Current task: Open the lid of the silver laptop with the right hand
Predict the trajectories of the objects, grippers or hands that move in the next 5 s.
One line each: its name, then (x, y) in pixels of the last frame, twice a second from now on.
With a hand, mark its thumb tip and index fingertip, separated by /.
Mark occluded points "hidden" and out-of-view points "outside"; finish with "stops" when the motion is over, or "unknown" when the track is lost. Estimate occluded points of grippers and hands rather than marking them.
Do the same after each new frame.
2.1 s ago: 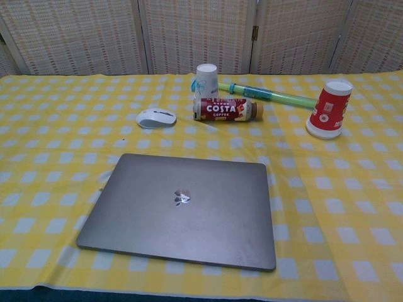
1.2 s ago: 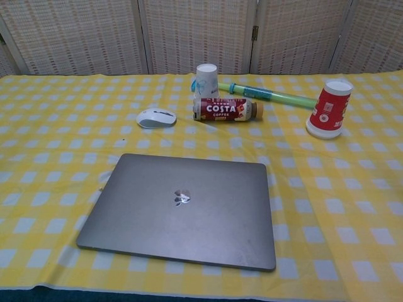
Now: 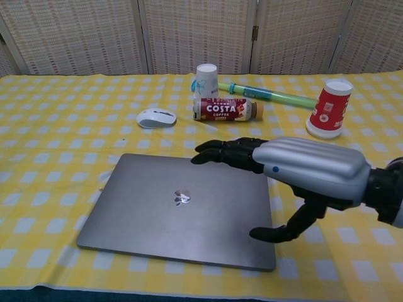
silver laptop: (184, 211) (184, 211) (184, 211) (184, 211) (184, 210) (185, 206) (185, 202) (184, 196) (183, 191) (182, 189) (181, 188)
right robot hand: (251, 233)/(193, 161) (202, 265)/(146, 199) (178, 264)/(126, 203) (168, 264)/(118, 206) (163, 263)/(116, 205) (164, 258)/(117, 200) (163, 251)/(118, 197) (161, 230)/(119, 190) (158, 204)/(115, 169) (157, 186)/(113, 155) (155, 179)/(113, 149)
left robot hand: outside outside outside outside outside outside outside outside (0, 169)/(21, 140) (13, 191)/(58, 168) (48, 210)/(105, 190)

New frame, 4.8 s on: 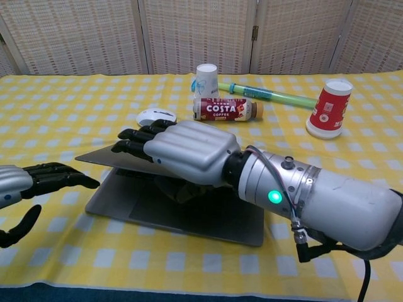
silver laptop: (181, 188) (181, 187) (182, 186) (189, 179) (191, 166) (192, 147) (196, 140) stops
right robot hand: (156, 180)/(113, 150) (155, 177)/(113, 147) (159, 169)/(117, 138) (173, 148)/(134, 116) (187, 116)/(151, 84) (205, 86)/(175, 58) (221, 66)/(198, 39) (234, 60)/(214, 33) (237, 52)/(219, 25) (331, 44)/(298, 12) outside
left robot hand: (38, 206)/(98, 186) (67, 216)/(120, 198) (75, 221)/(125, 203) (77, 221)/(126, 204) (78, 221)/(128, 204) (78, 221)/(127, 204) (77, 220)/(126, 203) (75, 220)/(125, 203) (70, 213)/(122, 194) (12, 153)/(53, 127) outside

